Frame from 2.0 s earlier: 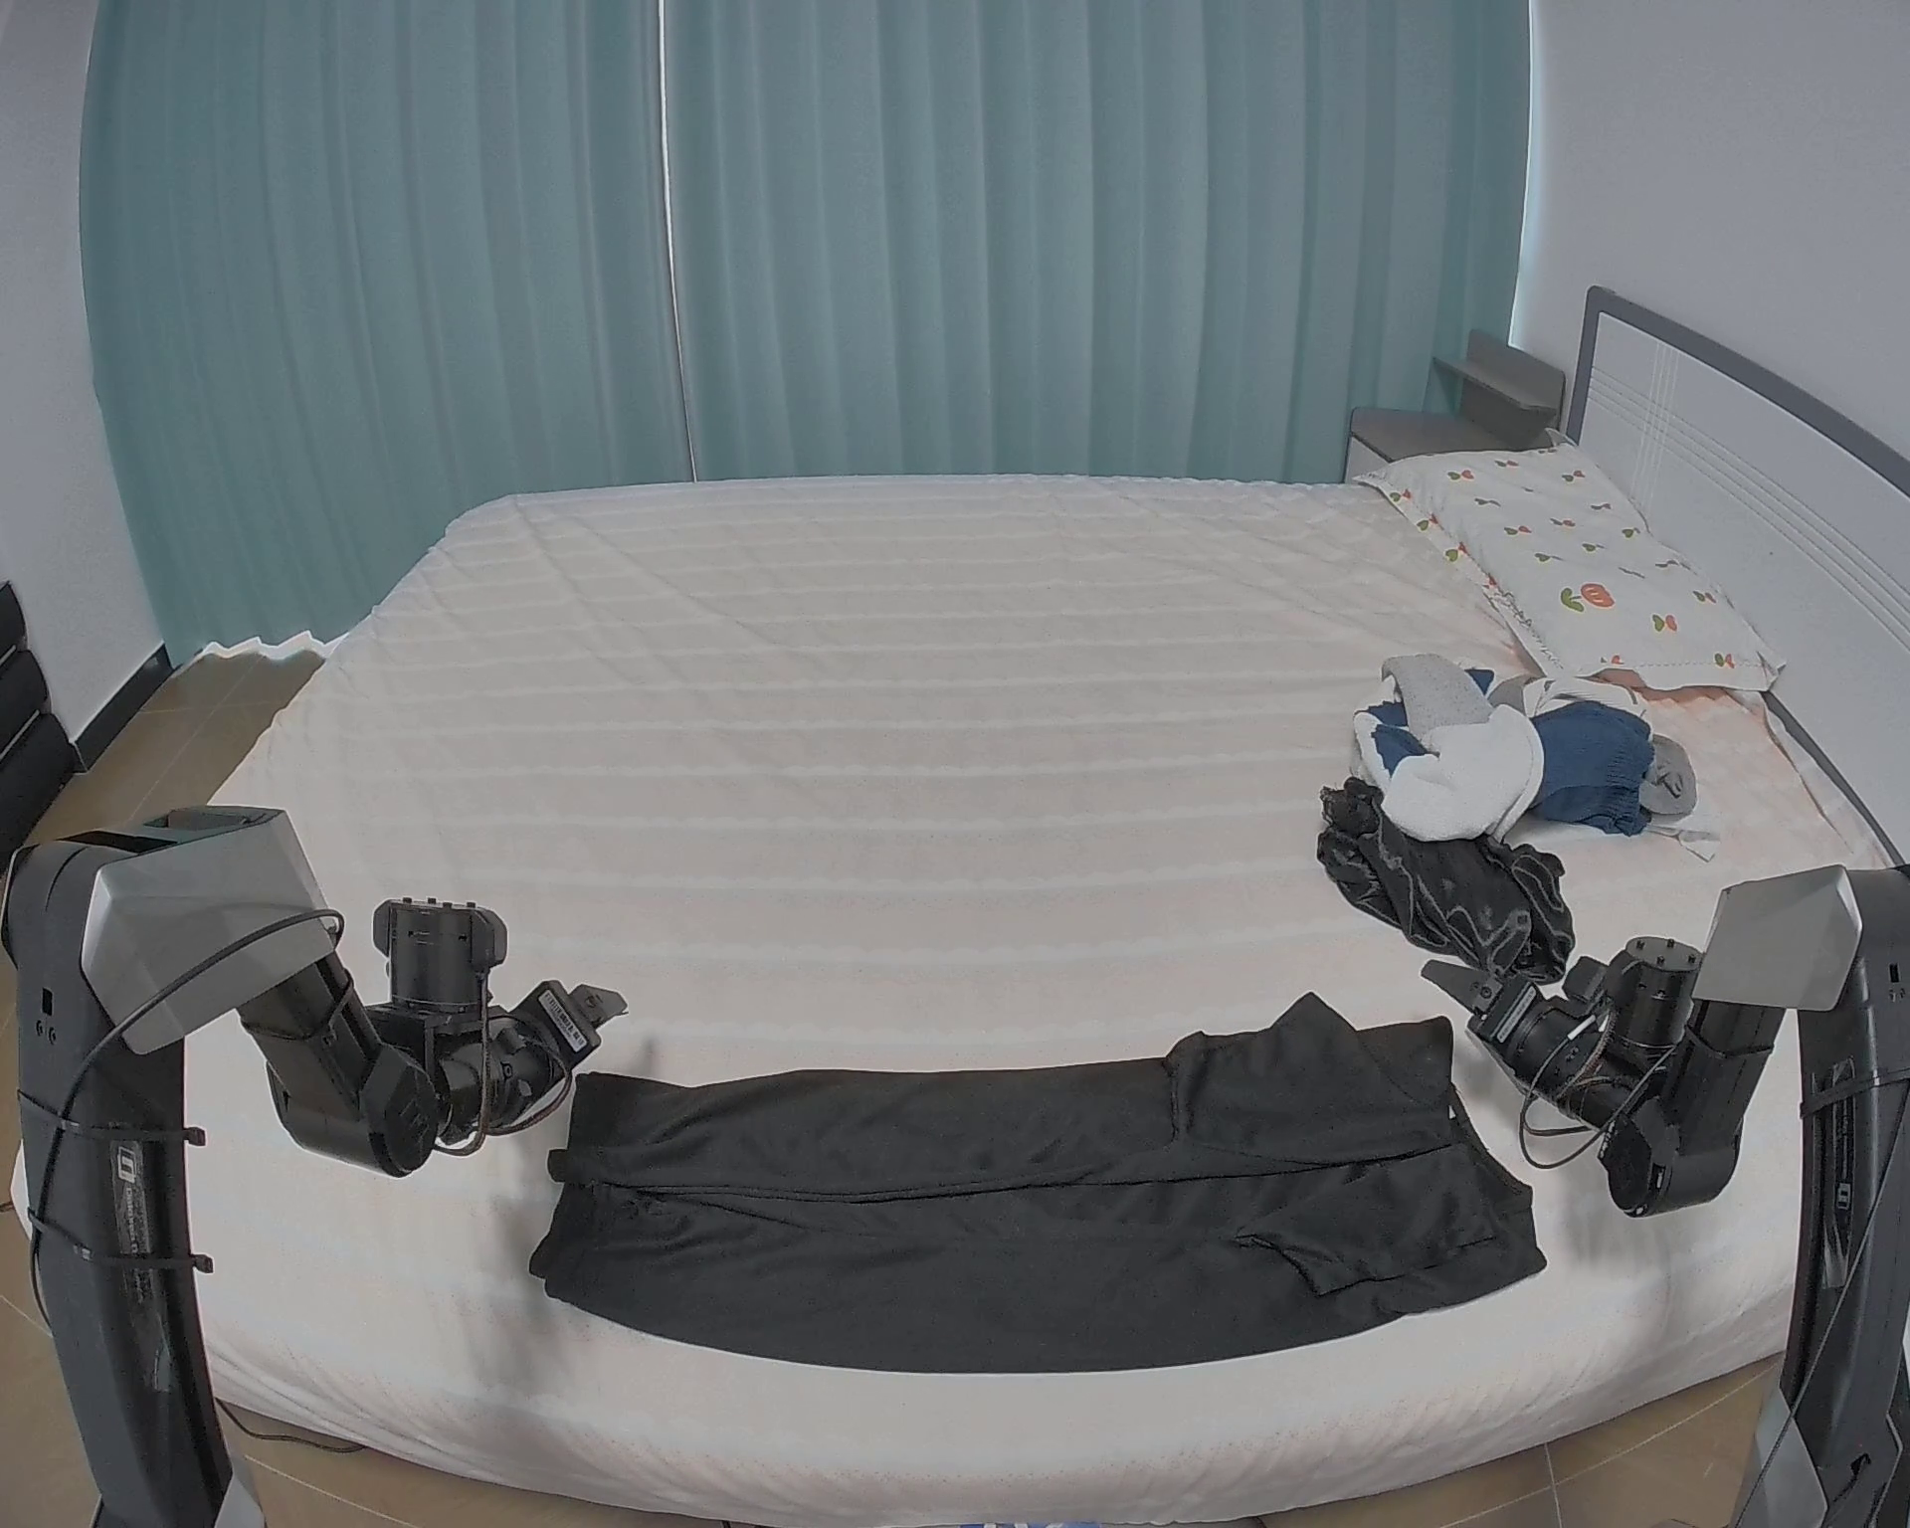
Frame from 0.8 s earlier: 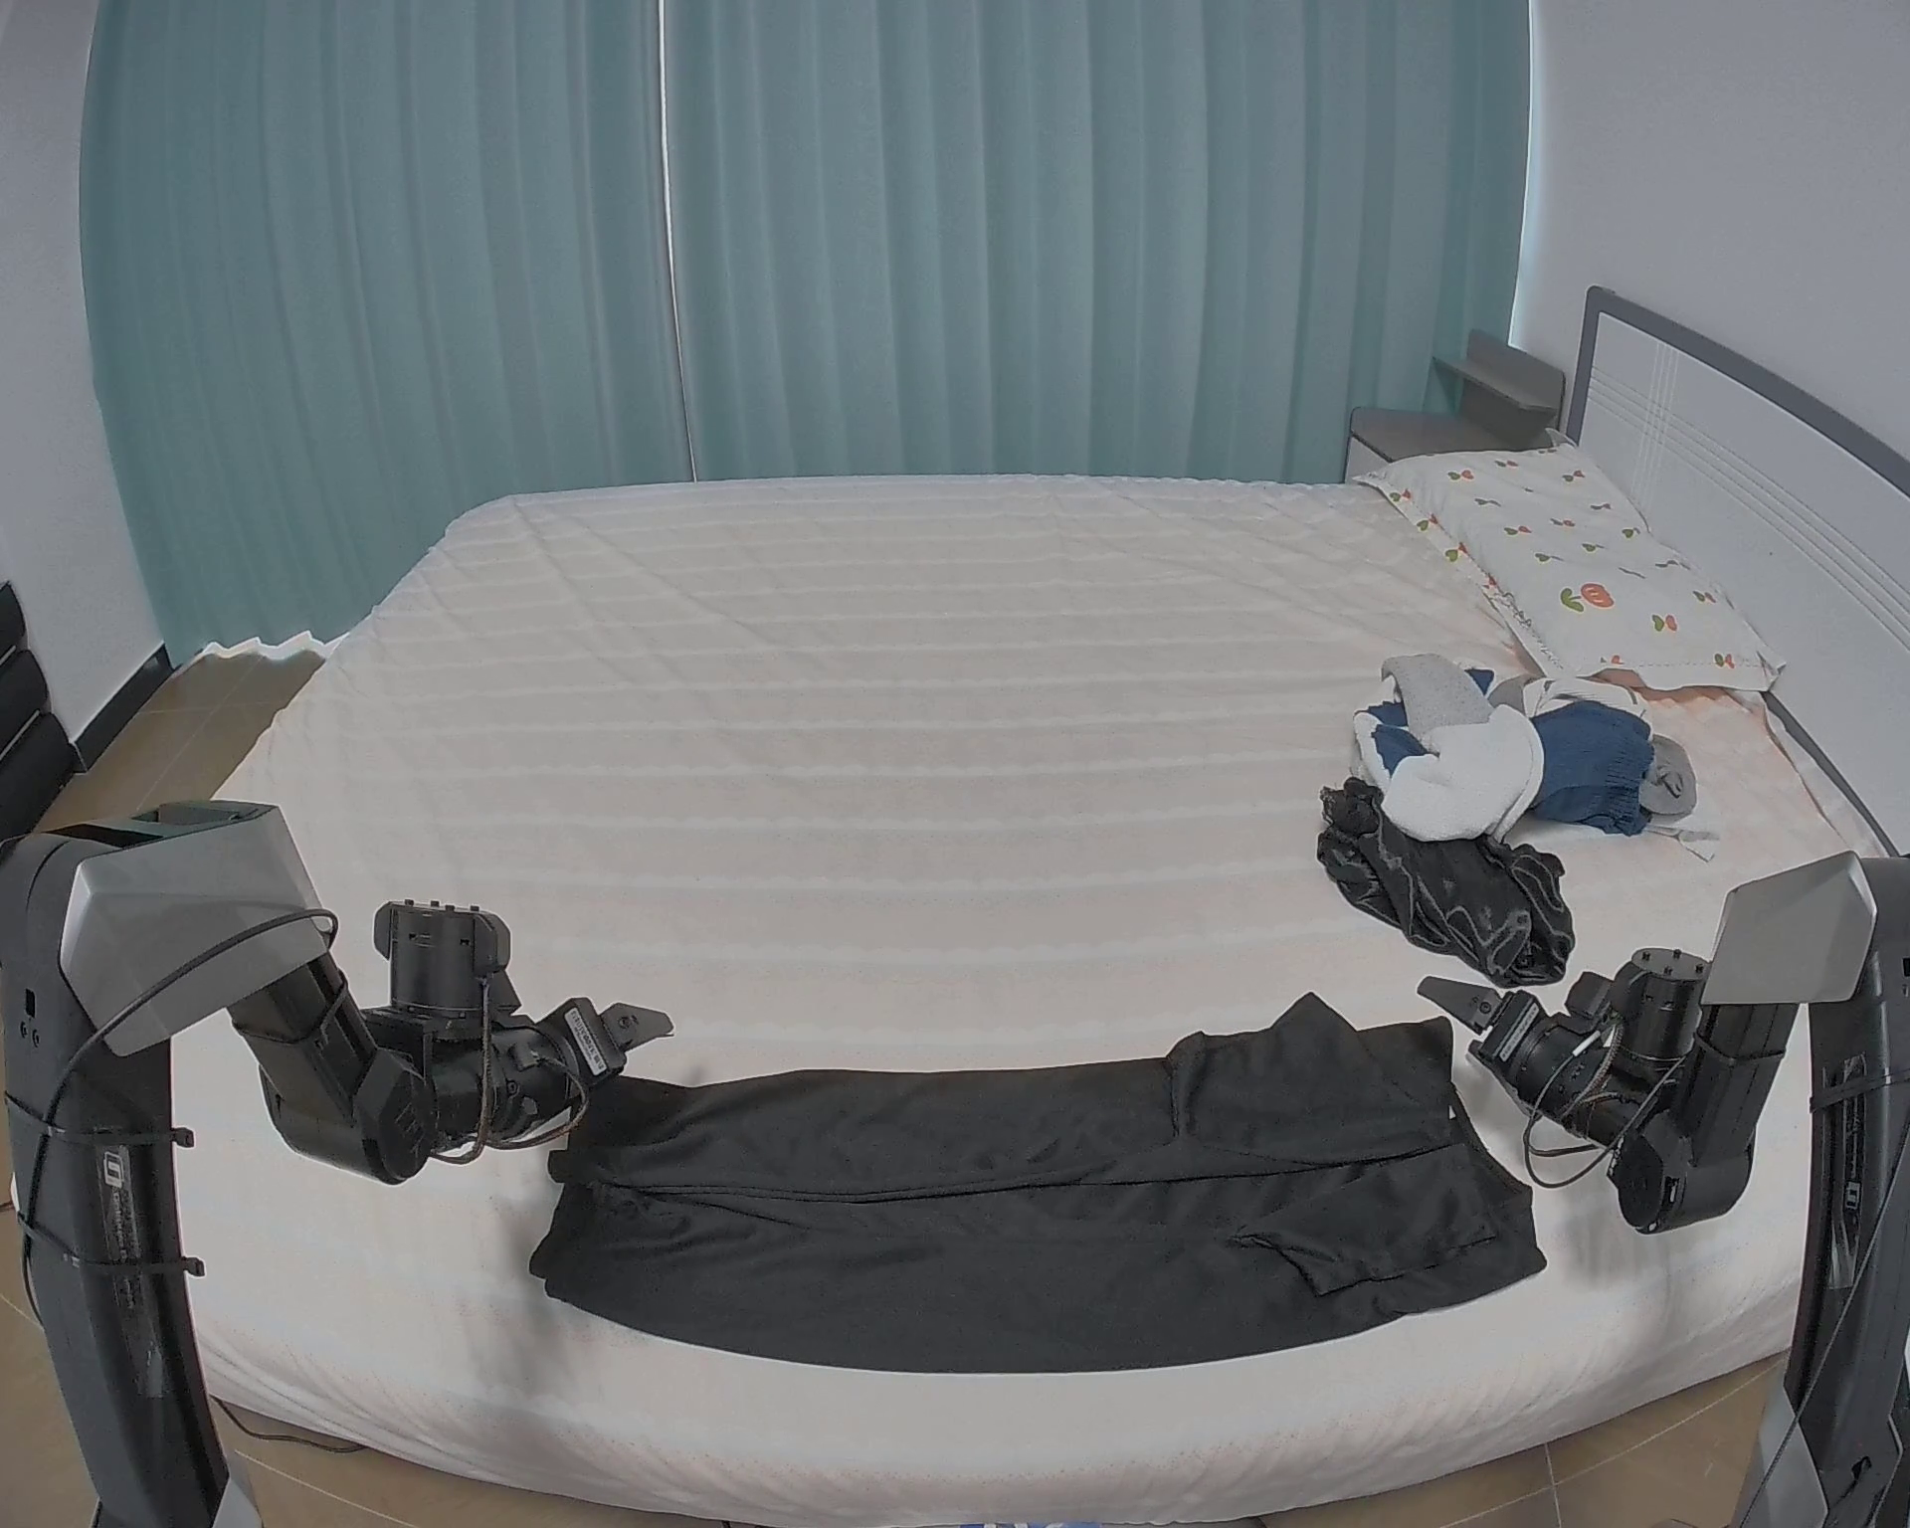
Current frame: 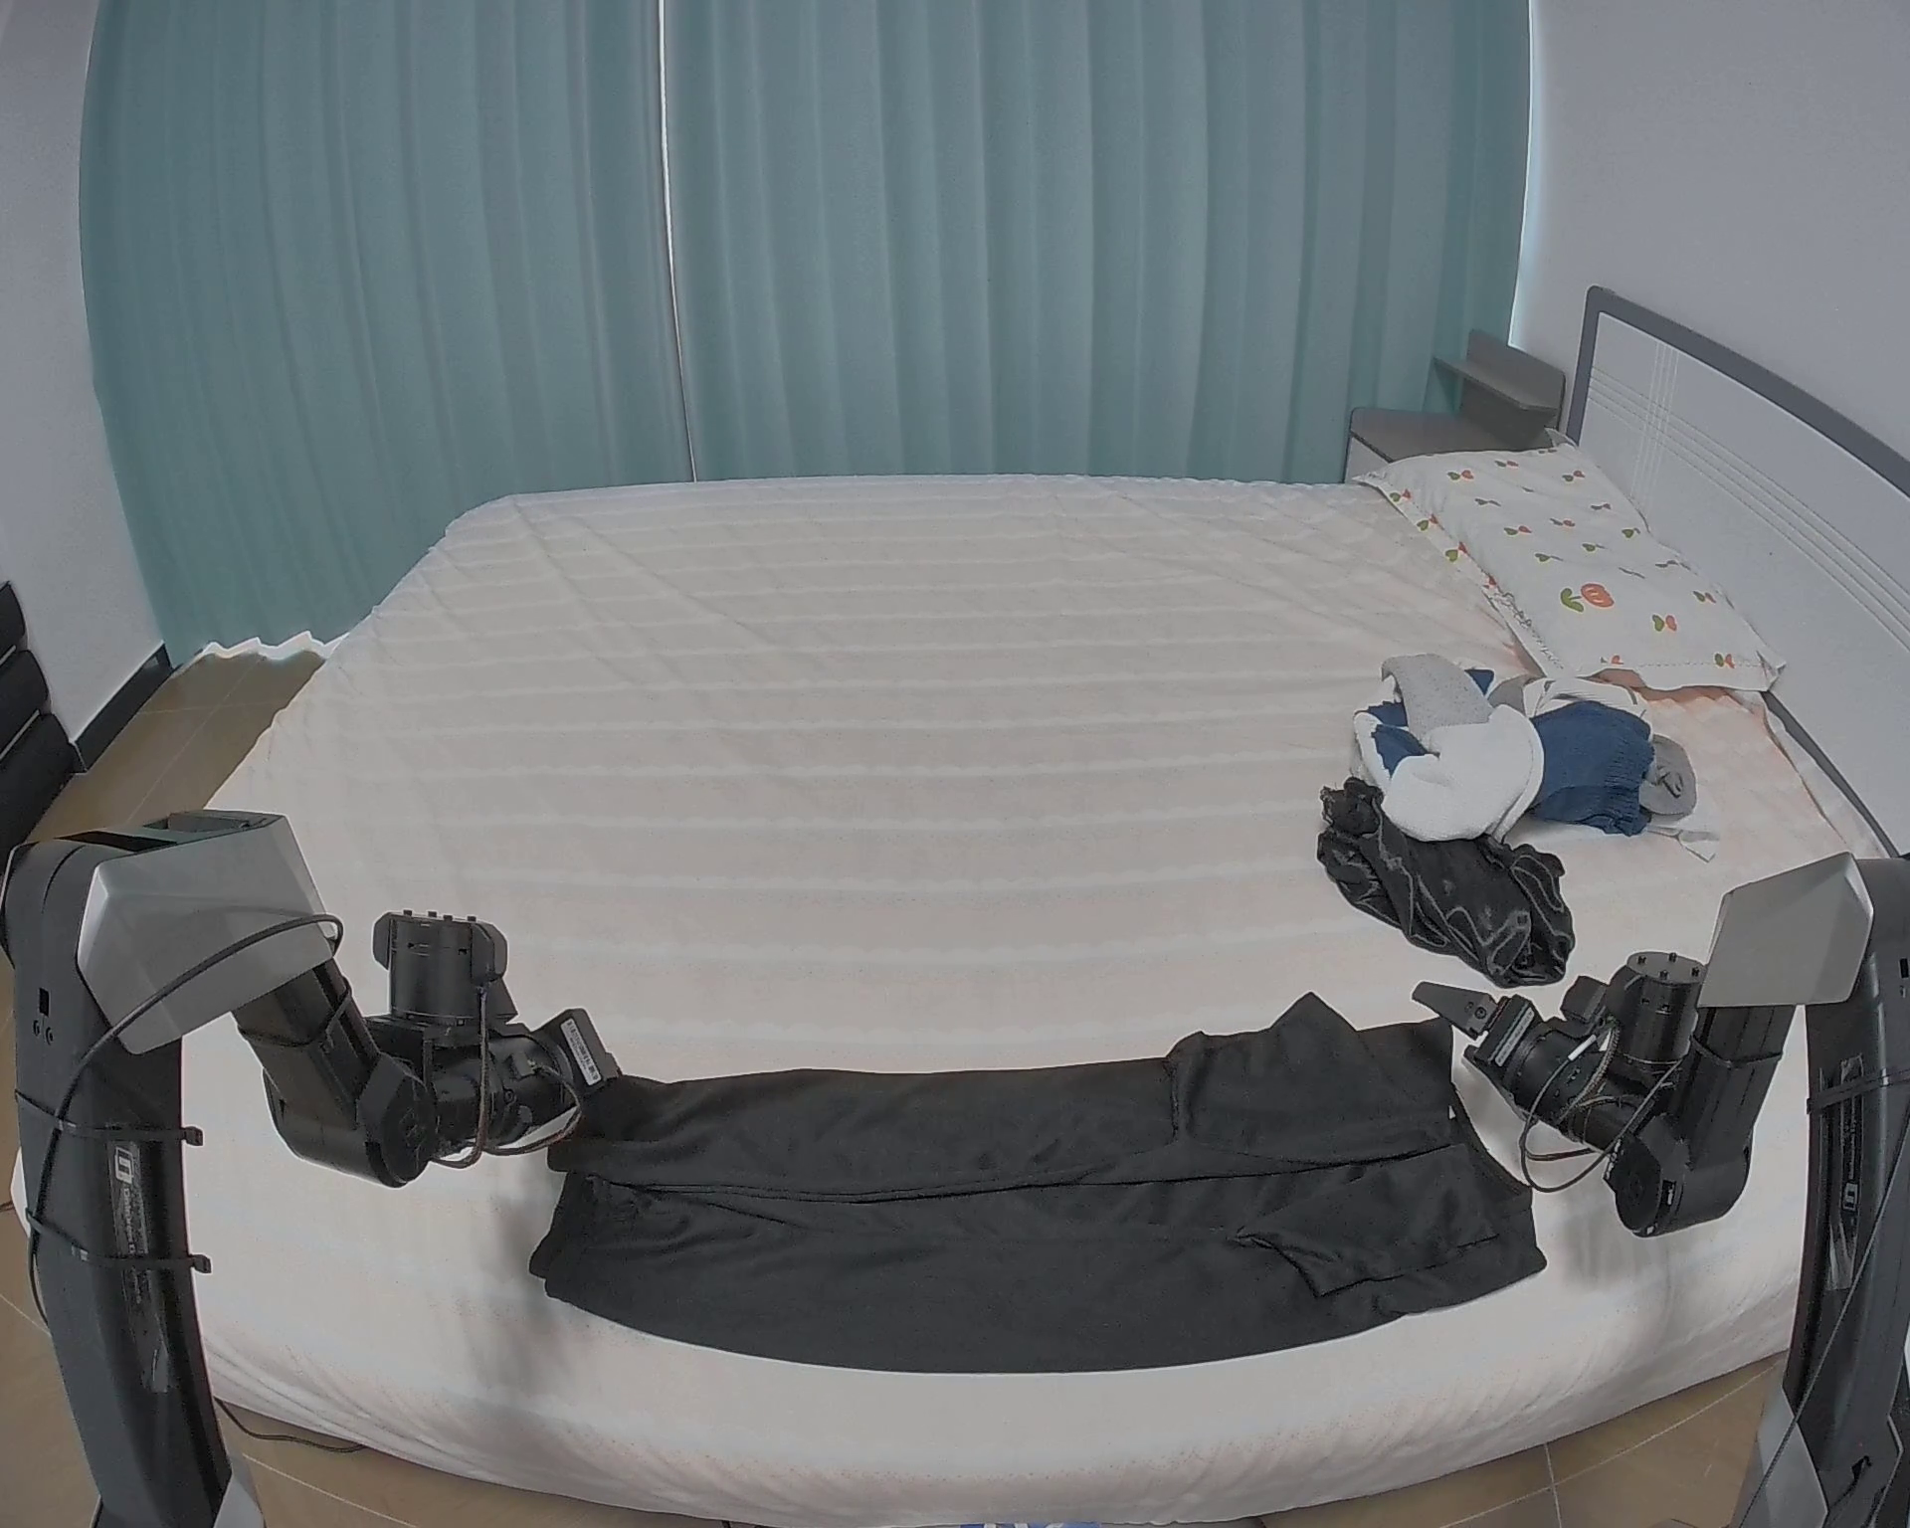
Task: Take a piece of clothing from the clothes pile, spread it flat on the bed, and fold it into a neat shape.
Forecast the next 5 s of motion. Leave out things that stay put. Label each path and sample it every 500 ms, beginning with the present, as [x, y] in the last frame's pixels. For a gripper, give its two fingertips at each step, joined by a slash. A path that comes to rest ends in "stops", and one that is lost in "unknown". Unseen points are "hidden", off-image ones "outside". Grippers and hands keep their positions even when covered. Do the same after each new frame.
black shirt: [1050, 1197] [1047, 1191] [1047, 1194] [1047, 1194] [1047, 1180] [1047, 1147] [1047, 1132] [1044, 1133] stops
robot's left gripper: [606, 1064]/[611, 1061] [590, 1032]/[595, 1027] [547, 1074]/[626, 999] [518, 1105]/[604, 1022] [512, 1213]/[601, 1135] [529, 1233]/[624, 1159] [545, 1199]/[647, 1131] [572, 1195]/[578, 1191] [550, 1230]/[556, 1227] [505, 1259]/[564, 1229] [499, 1174]/[593, 1097]
robot's right gripper: [1427, 981]/[1475, 1041] [1428, 980]/[1475, 1041] [1443, 982]/[1491, 1046] [1433, 975]/[1487, 1042] [1442, 1070]/[1491, 1151] [1445, 1102]/[1493, 1186] stops

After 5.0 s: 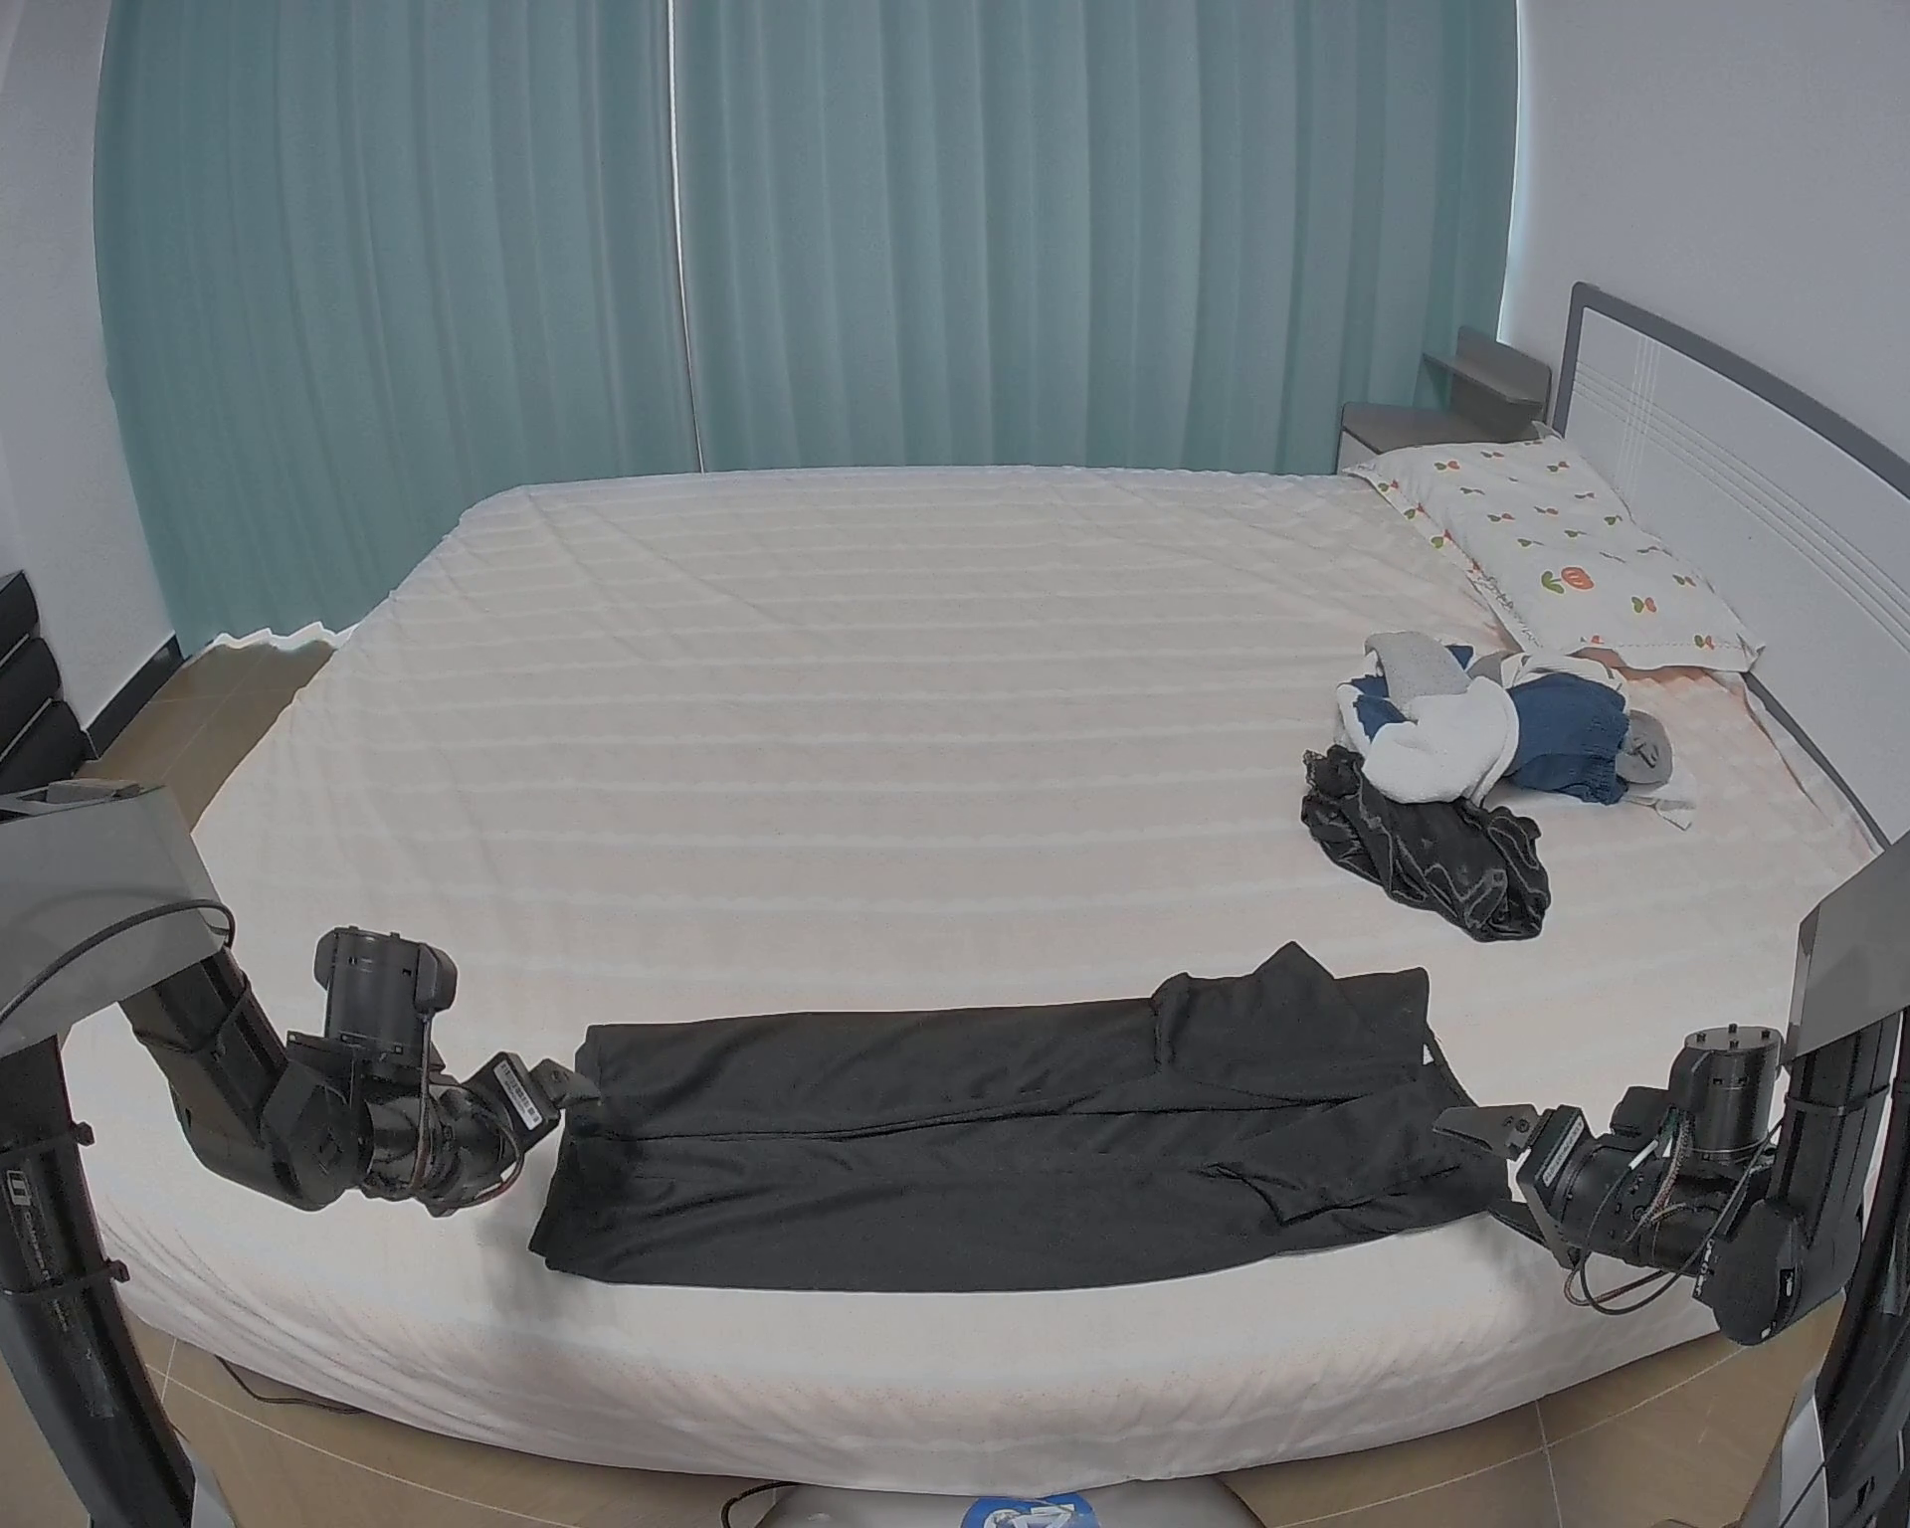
robot's left gripper: [499, 1174]/[593, 1097] [526, 1149]/[621, 1071] [581, 1165]/[659, 1111] [586, 1125]/[592, 1121] [581, 1137]/[587, 1132] [582, 1139]/[588, 1135] [582, 1139]/[588, 1135] [582, 1138]/[588, 1134] [584, 1138]/[590, 1134] [585, 1136]/[592, 1131] [547, 1167]/[641, 1102]
robot's right gripper: [1446, 1112]/[1495, 1195] [1443, 1115]/[1492, 1198] [1443, 1118]/[1492, 1200] [1445, 1095]/[1498, 1171] [1425, 1051]/[1492, 1105] [1392, 1042]/[1465, 1082] [1359, 1084]/[1431, 1113] [1399, 1102]/[1402, 1104] [1422, 1057]/[1425, 1059] [1412, 1058]/[1415, 1060] [1381, 1059]/[1425, 1082]

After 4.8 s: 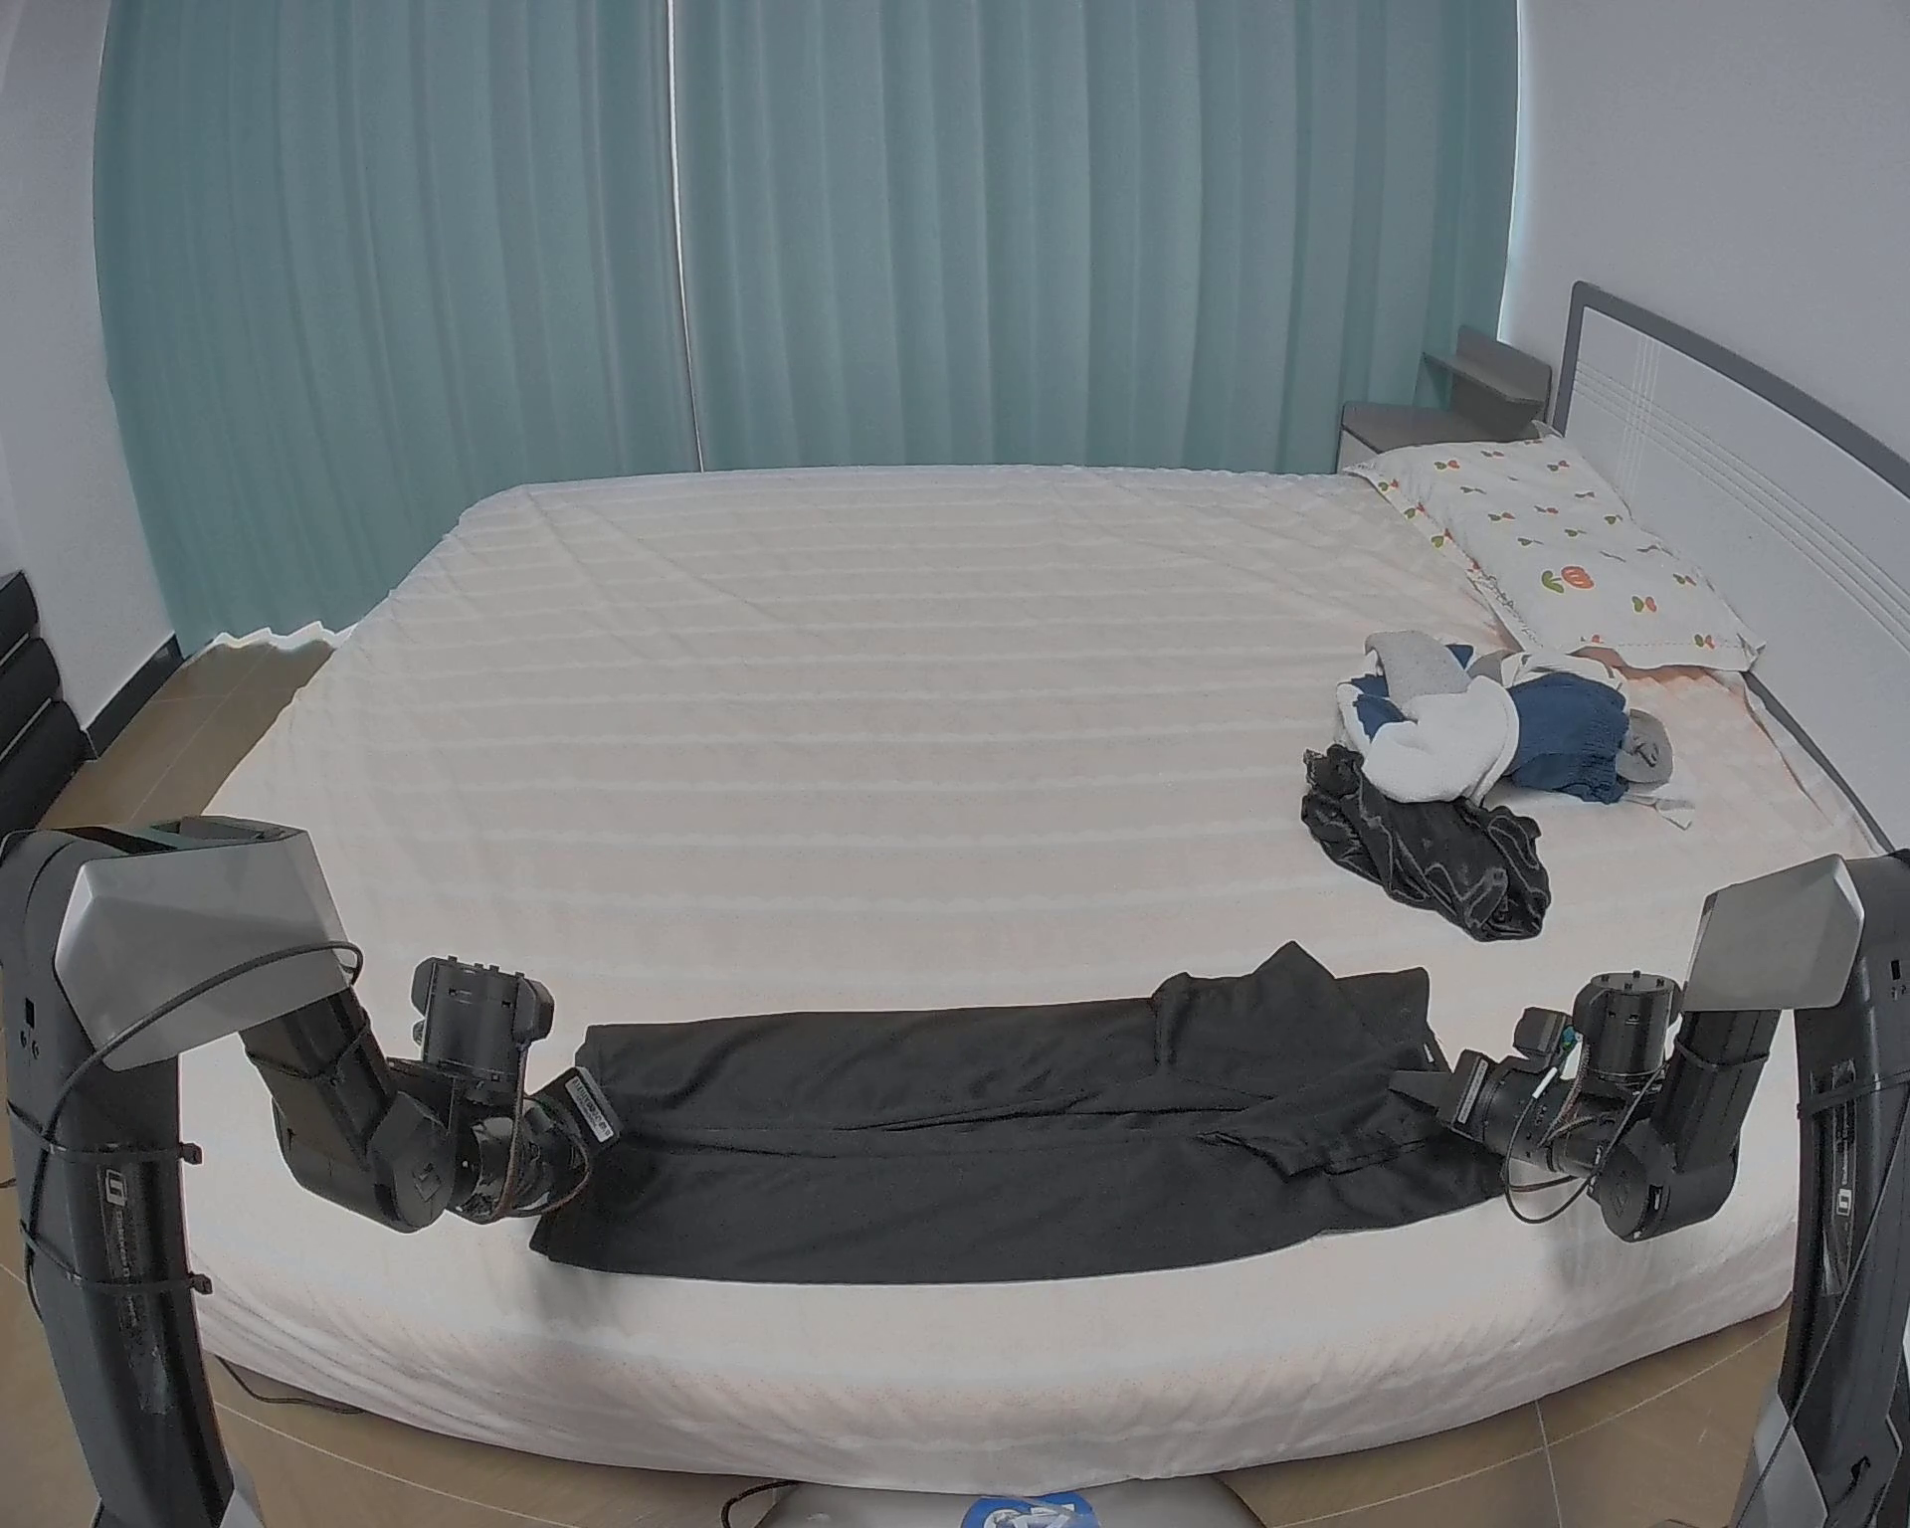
black shirt: [1033, 1131] [1033, 1131] [1033, 1131] [1033, 1131] [1033, 1131] [1033, 1131] [1037, 1126] [1039, 1125] [1041, 1125] [1044, 1114] [1047, 1088]
robot's left gripper: [578, 1146]/[607, 1126] [533, 1167]/[630, 1096] [525, 1117]/[615, 1037] [556, 1105]/[653, 1042] [597, 1086]/[602, 1082] [594, 1086]/[599, 1082] [592, 1090]/[597, 1086] [590, 1097]/[595, 1094] [551, 1121]/[637, 1056] [536, 1157]/[631, 1086] [543, 1177]/[648, 1122]
robot's right gripper: [1402, 1067]/[1407, 1070] [1385, 1043]/[1446, 1080] [1410, 1001]/[1464, 1050] [1401, 1010]/[1455, 1058] [1383, 1011]/[1439, 1058] [1377, 1021]/[1432, 1069] [1419, 1032]/[1422, 1035] [1433, 1031]/[1436, 1034] [1404, 1000]/[1460, 1048] [1458, 979]/[1514, 1036] [1461, 980]/[1517, 1037]

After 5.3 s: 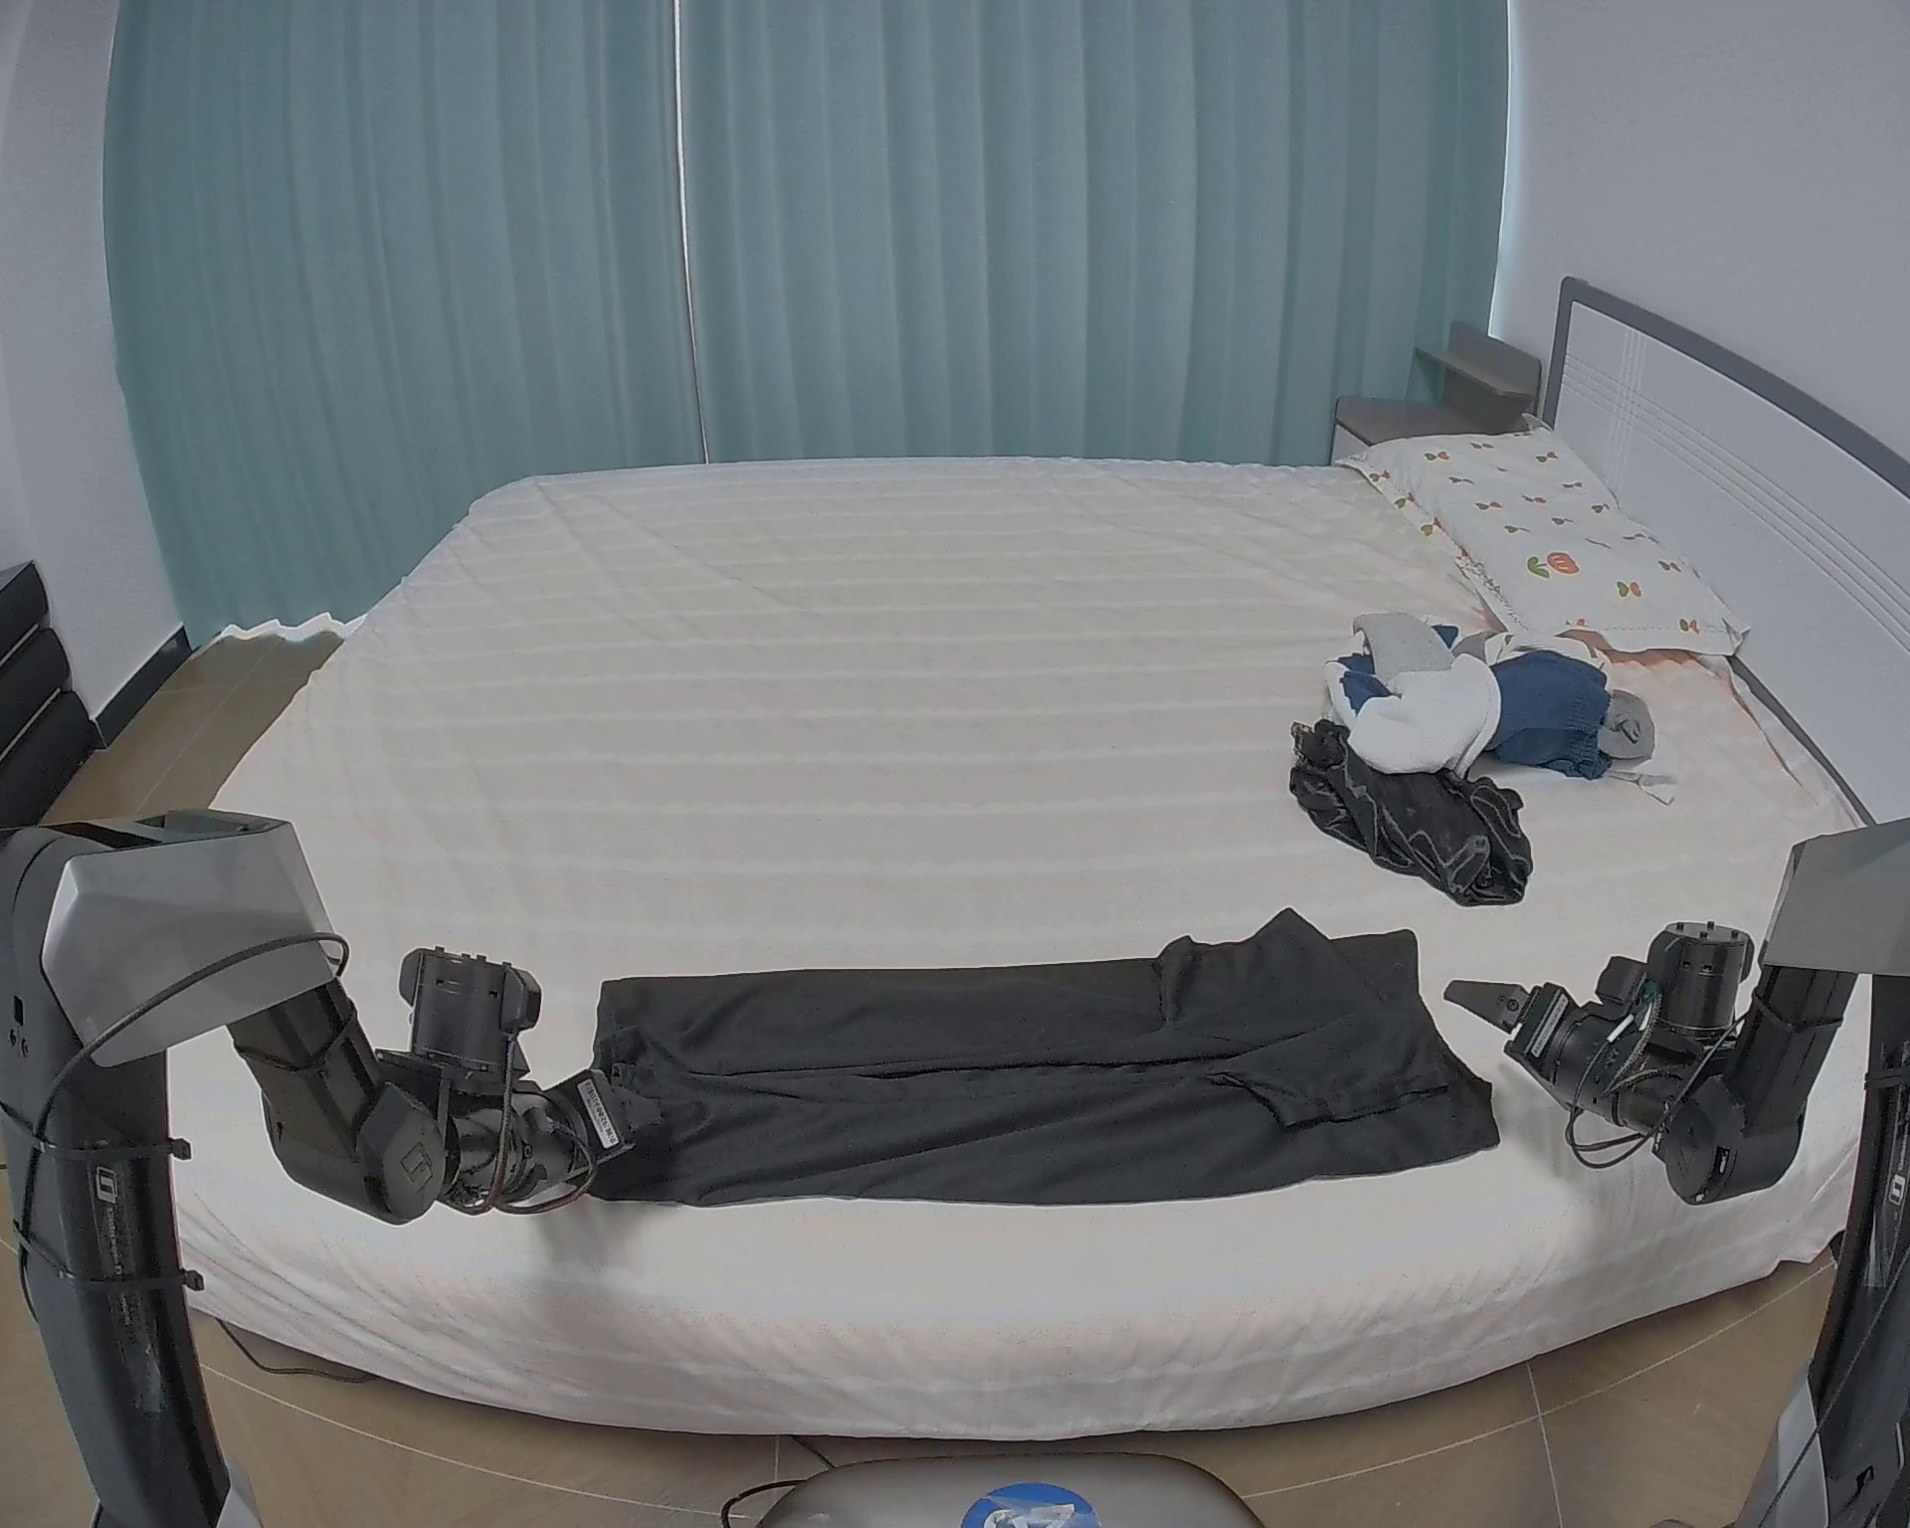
black shirt: [1047, 1071] [1040, 1078] [1031, 1083] [1030, 1095] [1030, 1125] [1030, 1149] stops
robot's left gripper: [571, 1153]/[653, 1112] [565, 1145]/[571, 1143] [517, 1152]/[587, 1116] [498, 1119]/[596, 1050] [539, 1102]/[632, 1032] [541, 1108]/[643, 1067] [573, 1121]/[677, 1092] [561, 1116]/[668, 1091] [561, 1098]/[668, 1075] [580, 1118]/[683, 1101] [635, 1122]/[643, 1121]

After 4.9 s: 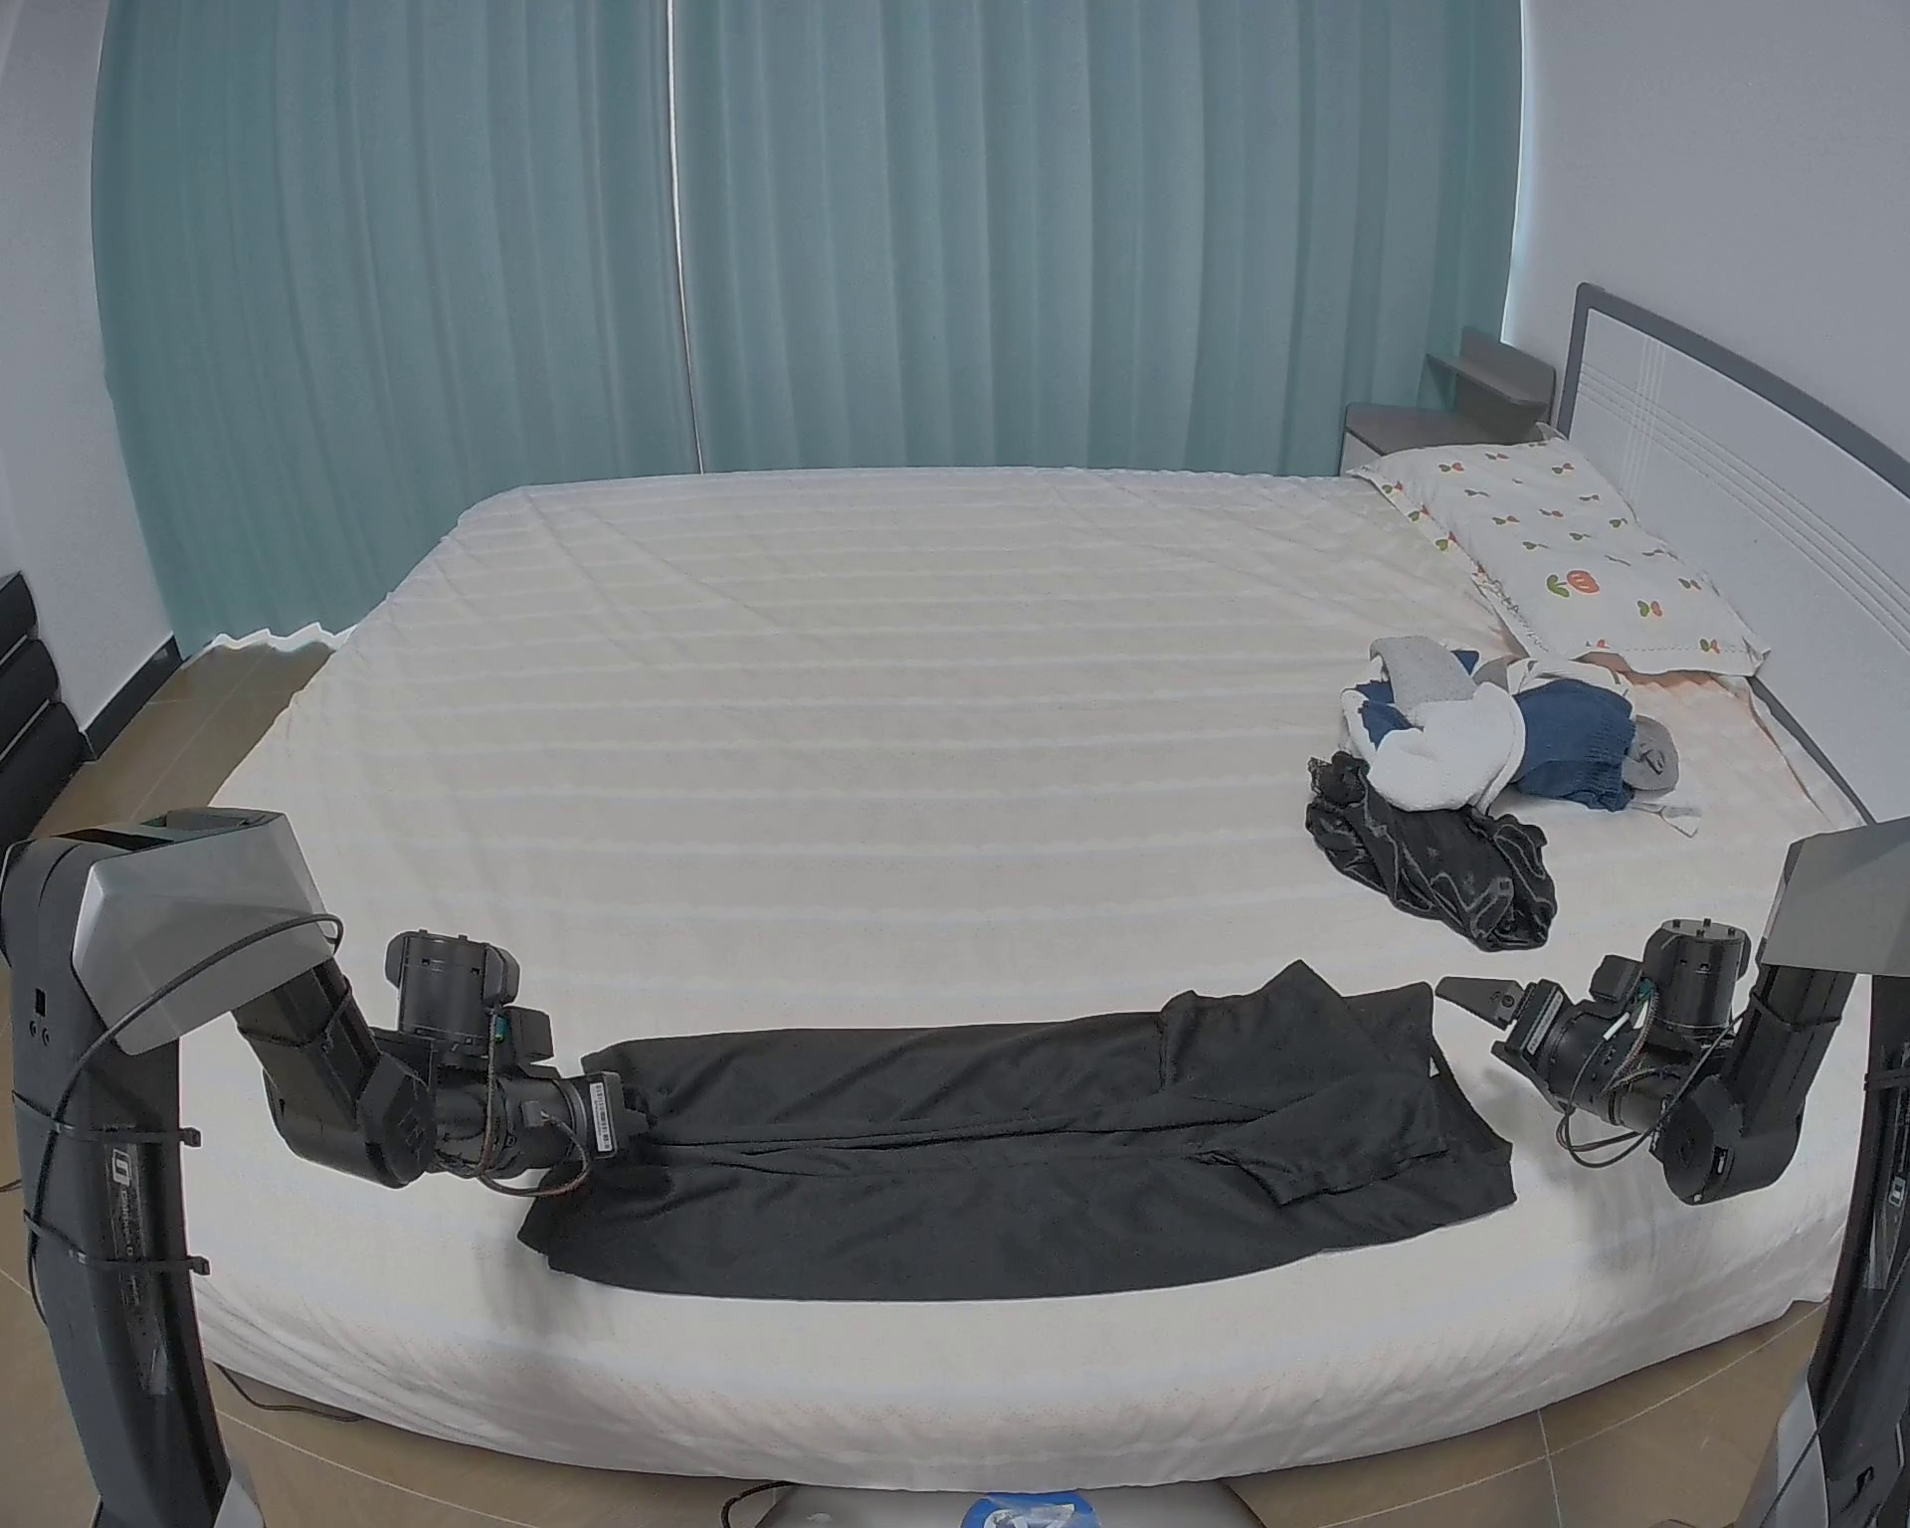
black shirt: [1030, 1149] [1025, 1154] [1009, 1155] [999, 1155] [994, 1146] [994, 1108] [983, 1098] [931, 1098] [875, 1098] [803, 1099] [753, 1100]
robot's left gripper: [635, 1122]/[646, 1120] [591, 1107]/[598, 1106] [557, 1087]/[564, 1086] [547, 1091]/[555, 1089] [541, 1091]/[549, 1089] [540, 1066]/[547, 1063] [562, 1042]/[569, 1038] [600, 1029]/[609, 1025] [696, 987]/[705, 982] [792, 979]/[802, 973] [865, 997]/[874, 991]

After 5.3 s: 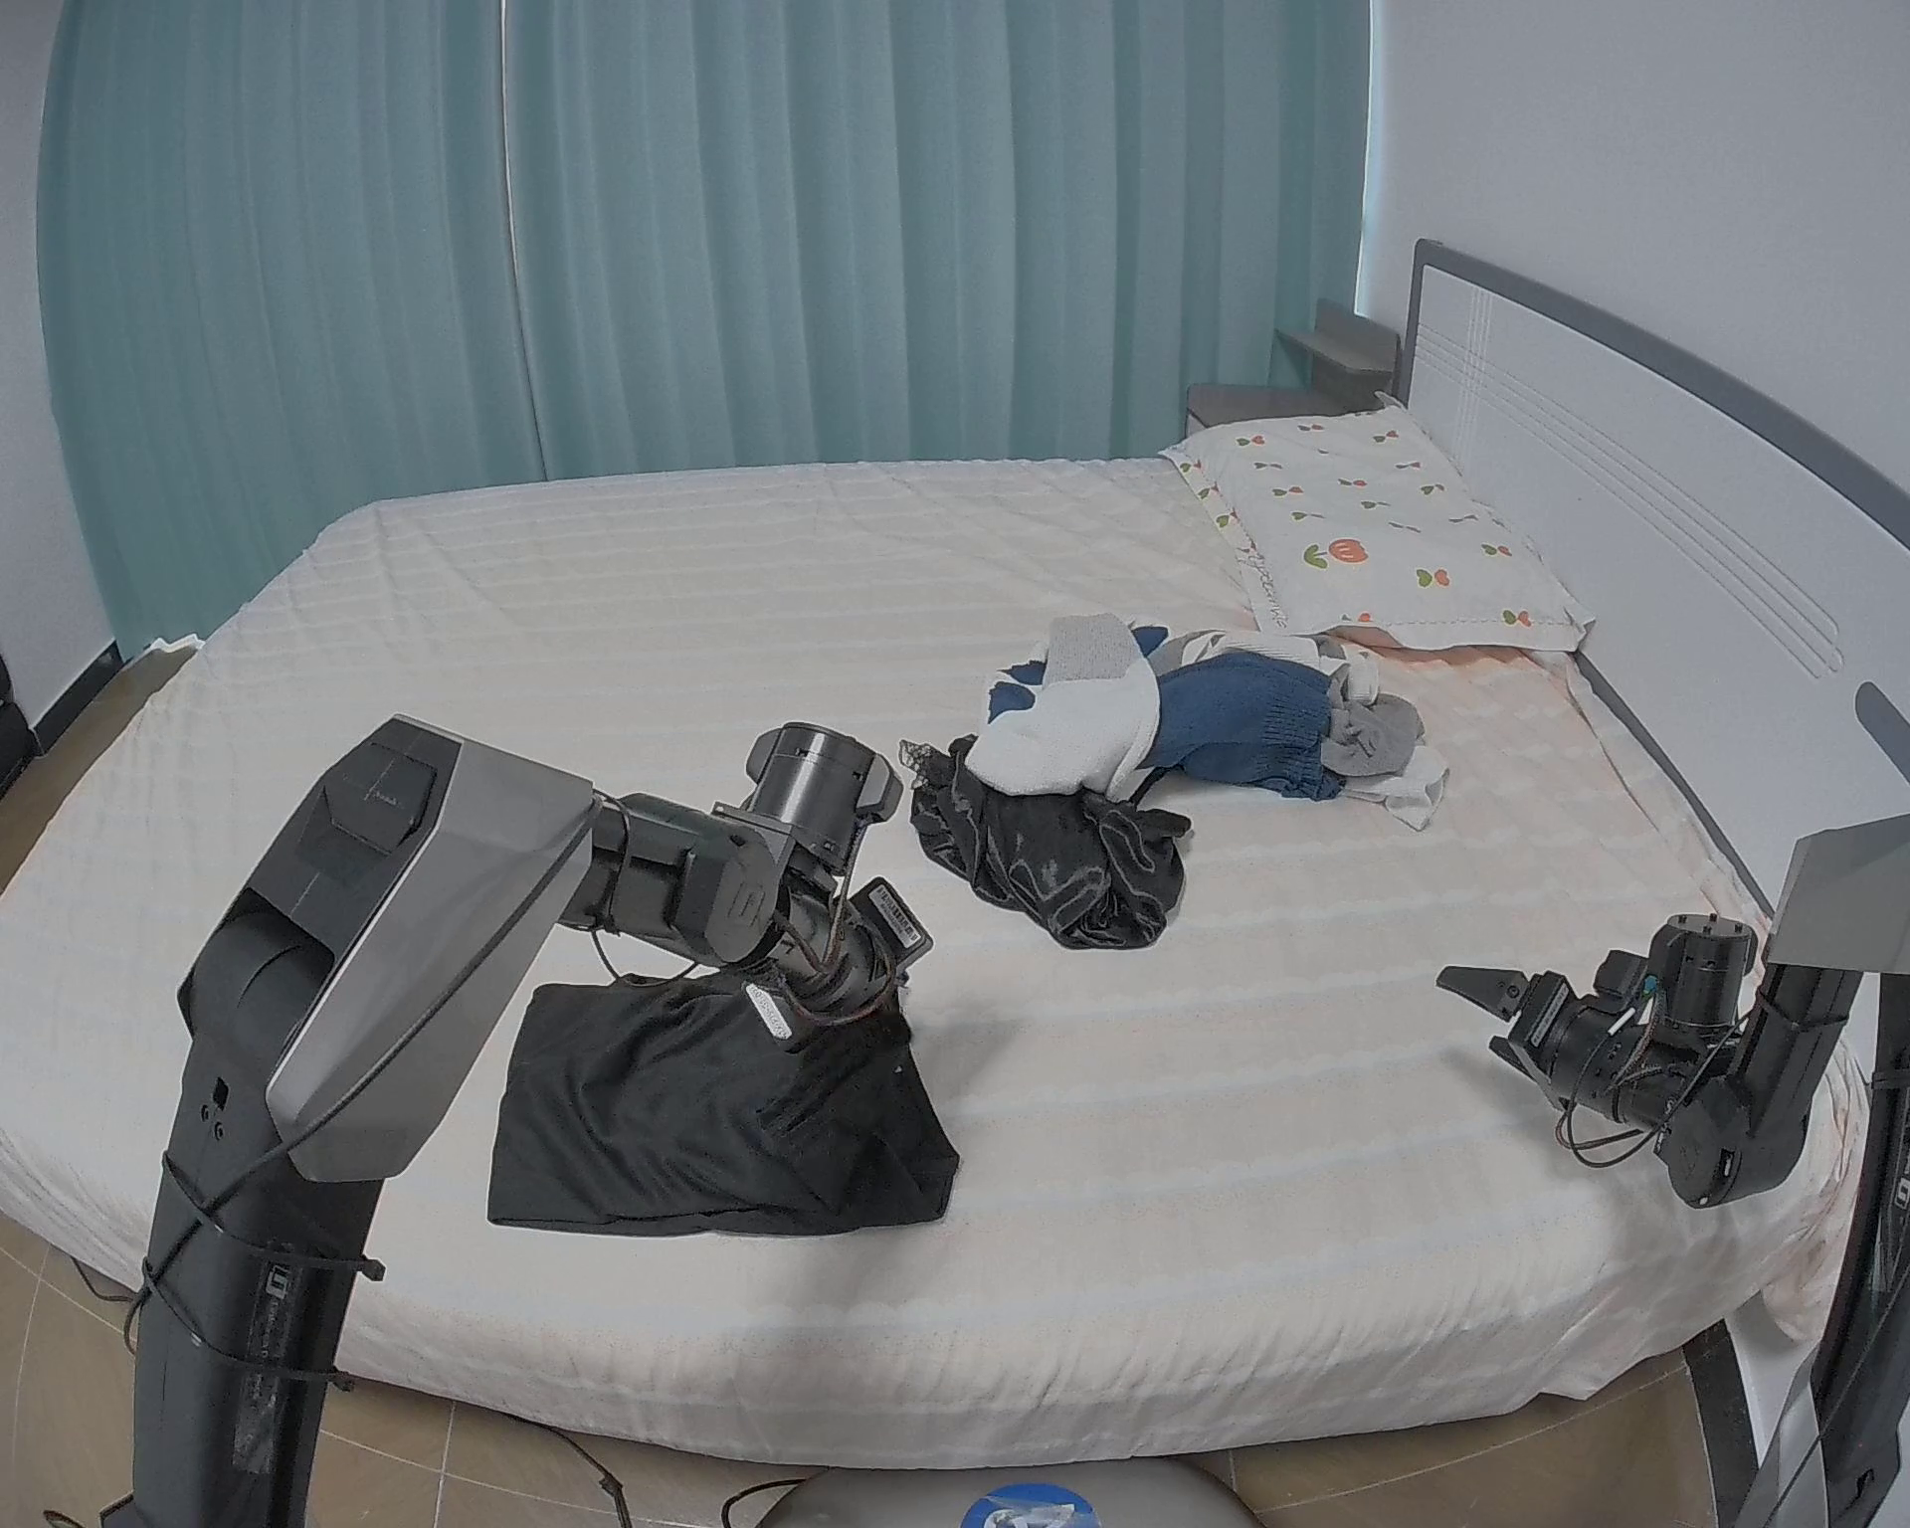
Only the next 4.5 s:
black shirt: [722, 1101] [722, 1101] [724, 1085] [728, 1058] [773, 1056] [863, 1068] [961, 1081] [1059, 1095] [1063, 1119] [1065, 1122]
robot's left gripper: [869, 1000]/[899, 976] [780, 1061]/[889, 968] [675, 1095]/[756, 980] [628, 1089]/[697, 966] [588, 1068]/[645, 942] [576, 1068]/[629, 943] [575, 1077]/[629, 952] stops
robot's right gripper: [1450, 967]/[1499, 1033] [1447, 974]/[1496, 1039] [1442, 975]/[1492, 1039] [1433, 979]/[1484, 1042] [1422, 975]/[1477, 1037] [1386, 981]/[1455, 1038] [1229, 1015]/[1338, 1044] [1158, 1031]/[1288, 1031] [1187, 1083]/[1315, 1076] [1285, 1125]/[1407, 1108]

